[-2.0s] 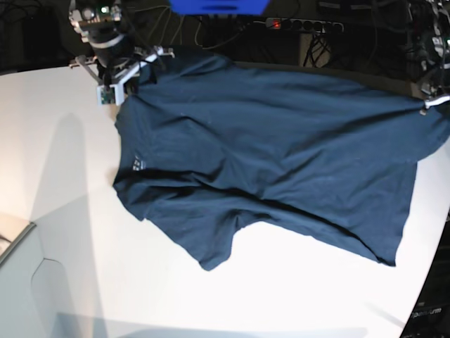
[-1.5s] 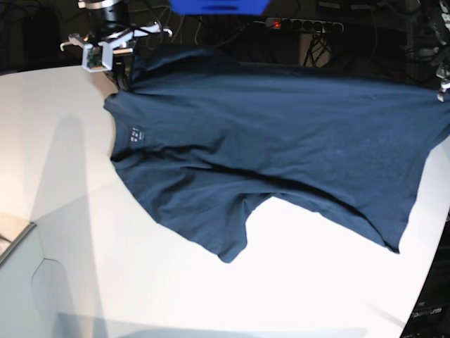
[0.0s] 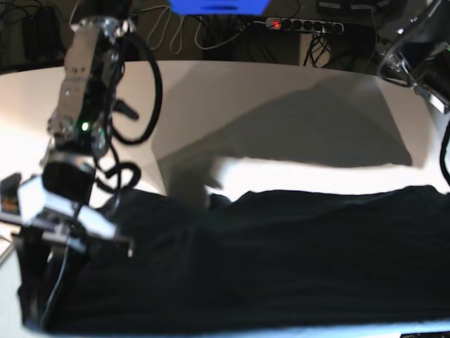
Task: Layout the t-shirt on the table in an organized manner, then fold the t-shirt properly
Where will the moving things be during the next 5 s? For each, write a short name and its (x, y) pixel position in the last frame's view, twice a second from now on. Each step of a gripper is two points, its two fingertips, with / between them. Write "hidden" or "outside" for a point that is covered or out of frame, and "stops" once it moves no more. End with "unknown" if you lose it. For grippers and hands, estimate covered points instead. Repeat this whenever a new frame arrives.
dark blue t-shirt: (260, 264) (265, 254) (265, 256) (247, 254) (236, 250) (236, 250) (236, 250) (231, 246) (221, 234) (211, 216) (208, 206)
robot's left gripper: outside outside outside (420, 319)/(410, 335) (415, 250)/(396, 274) (397, 208)/(378, 230) (394, 218)/(372, 238) (399, 217)/(376, 236) (399, 204)/(377, 223) (377, 208)/(356, 225) (363, 211)/(362, 212)
robot's right gripper: (41, 324)/(38, 323) (60, 333)/(58, 332) outside outside/(92, 336) (110, 291)/(88, 286) (116, 220)/(93, 218) (122, 205)/(101, 203) (125, 208)/(124, 208) (121, 160)/(120, 160) (120, 132)/(118, 132) (111, 124)/(109, 124)

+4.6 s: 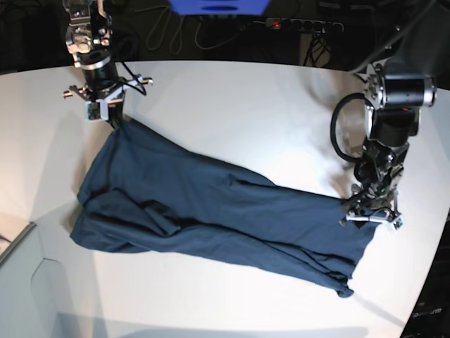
dark blue t-shirt: (210, 213) (207, 204) (227, 202) (233, 202) (231, 203) stops
robot's left gripper: (374, 209)/(359, 222) (362, 207)/(361, 207) (403, 186)/(402, 187) (410, 205)/(400, 218) (415, 180)/(405, 193) (399, 175)/(390, 189) (389, 181)/(379, 194) (388, 183)/(380, 193) (384, 185)/(381, 189) (386, 185)/(385, 185) (385, 176)/(384, 176)
robot's right gripper: (120, 126)/(118, 126) (103, 132)/(102, 133) (89, 172)/(88, 172) (97, 222)/(96, 222) (103, 220)/(83, 219) (109, 173)/(88, 171) (108, 161)/(87, 160) (108, 162)/(87, 161) (112, 165)/(90, 163) (117, 165)/(94, 163) (118, 172)/(95, 170)

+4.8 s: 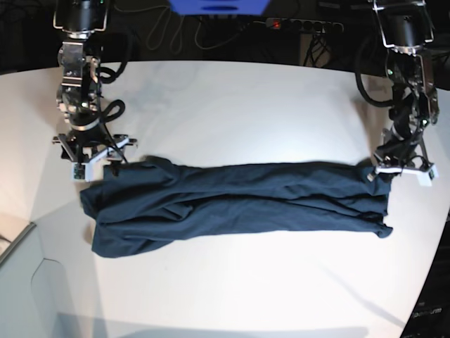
dark blue t-shirt: (229, 203) (229, 203) (229, 202) (231, 185) (231, 189) (227, 232) (222, 284) (210, 325) (211, 297) (229, 228) (232, 191)
robot's left gripper: (385, 178)/(384, 179) (385, 175)/(384, 176) (385, 175)/(384, 176) (418, 162)/(417, 163) (431, 142)/(431, 143) (403, 256)/(402, 257) outside outside (403, 314)/(402, 315) (433, 185)/(433, 185) (422, 139)/(422, 140)
robot's right gripper: (116, 174)/(92, 172) (125, 172)/(101, 172) (132, 168)/(131, 168) (100, 146)/(99, 146) (101, 116)/(99, 117) (93, 247)/(91, 247) outside outside (53, 289)/(51, 289) (81, 160)/(79, 160) (94, 105)/(92, 105)

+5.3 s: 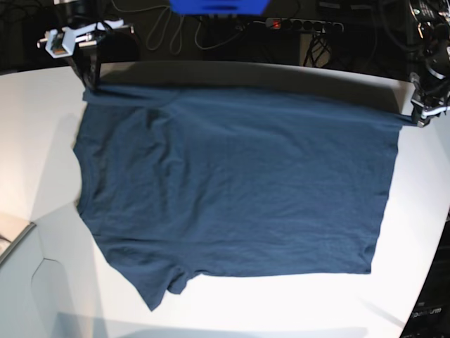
dark blue t-shirt: (232, 184) (233, 173) (231, 168) (229, 175) (227, 186) (229, 195) (231, 200) (231, 201) (230, 204) stops
robot's left gripper: (420, 124)/(420, 125) (412, 96)/(412, 97) (413, 96)/(413, 97) (414, 125)/(413, 125) (420, 166)/(419, 166) (408, 179)/(408, 179) (415, 197)/(415, 198) (414, 197)/(414, 198) (407, 203)/(406, 204) (405, 199)/(402, 208) (403, 155)/(395, 179)
robot's right gripper: (93, 86)/(92, 86) (107, 44)/(106, 44) (113, 40)/(111, 40) (110, 83)/(108, 83) (115, 137)/(113, 137) (109, 176)/(107, 176) (112, 193)/(111, 193) (109, 204)/(107, 204) (111, 207)/(109, 207) (117, 203)/(105, 204) (108, 173)/(88, 175)

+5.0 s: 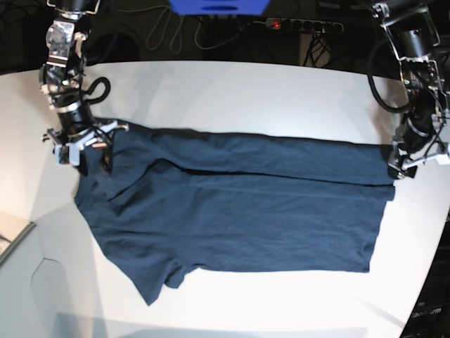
dark blue t-shirt: (227, 203) (227, 203) (227, 203) (223, 193) (220, 183) (223, 181) (229, 173) (232, 192) (236, 163) (236, 157) (236, 151)
robot's left gripper: (403, 155)/(395, 179) (400, 150)/(392, 173) (392, 159)/(392, 160) (387, 160)/(387, 161) (388, 139)/(387, 140) (417, 145)/(416, 146) (420, 139)/(419, 140) (432, 161)/(432, 162) (423, 130)/(422, 131) (410, 117)/(409, 118) (408, 98)/(407, 99)
robot's right gripper: (108, 173)/(88, 175) (111, 141)/(90, 143) (89, 136)/(70, 134) (91, 130)/(76, 128) (76, 114)/(73, 114) (58, 149)/(56, 149) (65, 131)/(62, 131) (60, 162)/(57, 162) (75, 109)/(72, 109) (82, 81)/(80, 81) (85, 73)/(82, 73)

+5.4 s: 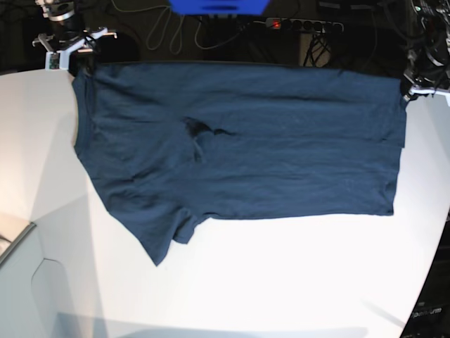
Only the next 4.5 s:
dark blue t-shirt: (236, 146) (244, 143) (253, 139) (257, 137) (257, 137) (257, 137) (257, 137) (257, 137) (257, 137) (240, 137)
robot's left gripper: (409, 95)/(408, 96) (412, 86)/(412, 87) (430, 103)/(429, 104) (425, 91)/(419, 102) (435, 73)/(431, 86) (442, 102)/(439, 115) (444, 123)/(440, 137) (446, 135)/(443, 149) (448, 136)/(444, 150) (441, 164)/(435, 178)
robot's right gripper: (91, 73)/(77, 73) (86, 95)/(64, 96) (84, 115)/(61, 115) (88, 125)/(66, 126) (128, 149)/(105, 152) (153, 182)/(132, 187) (118, 178)/(99, 180) (113, 190)/(94, 192) (140, 175)/(121, 178) (118, 172)/(99, 176)

